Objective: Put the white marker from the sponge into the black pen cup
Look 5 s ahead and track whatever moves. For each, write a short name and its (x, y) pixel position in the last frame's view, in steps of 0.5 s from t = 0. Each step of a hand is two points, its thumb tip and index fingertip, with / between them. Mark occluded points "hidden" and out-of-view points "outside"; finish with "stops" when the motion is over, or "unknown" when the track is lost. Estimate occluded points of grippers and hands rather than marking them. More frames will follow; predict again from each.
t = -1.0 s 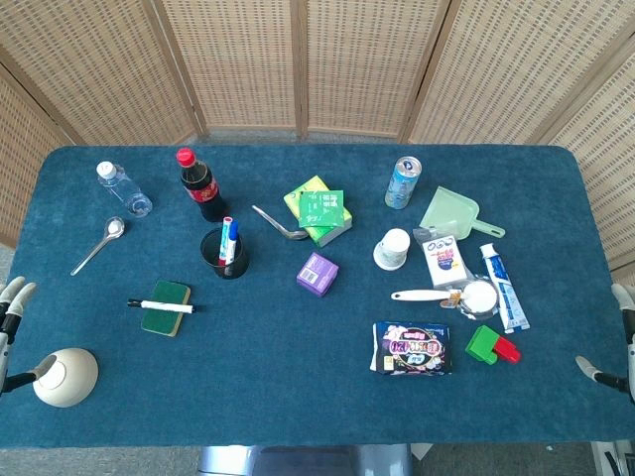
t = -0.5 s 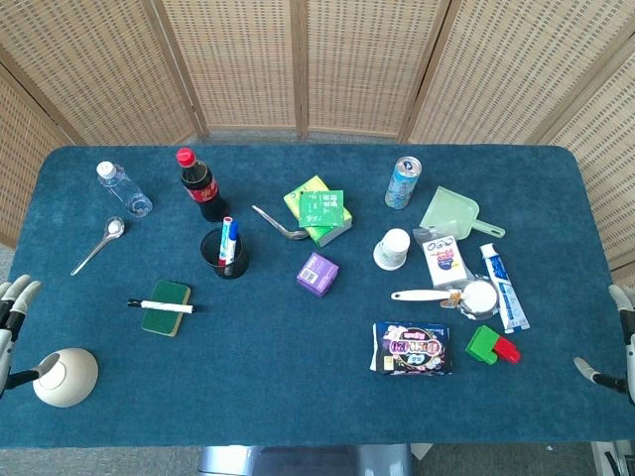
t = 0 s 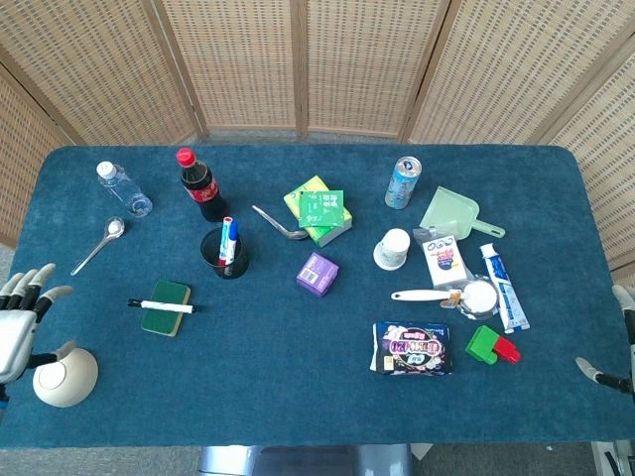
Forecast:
white marker with black cap: (162, 306) (162, 306) (162, 306) (162, 306) (162, 306) (162, 308) (158, 301) (146, 272) (150, 233) (175, 218) (210, 234)
left robot hand: (74, 342)/(72, 290) (96, 319)/(99, 285) (128, 317)/(132, 289) (143, 316)/(148, 292) (153, 315)/(157, 292) (156, 314)/(157, 299) (152, 306)/(151, 295) (137, 276)/(137, 265) (139, 234)/(143, 224) (165, 218)/(170, 208) (203, 230)/(209, 222)

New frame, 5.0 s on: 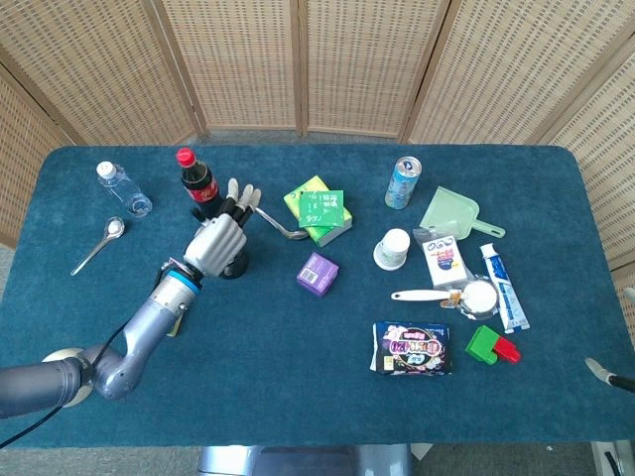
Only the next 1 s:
left robot hand: (203, 230)/(209, 222) (212, 228)/(241, 203) (171, 250)/(201, 208)

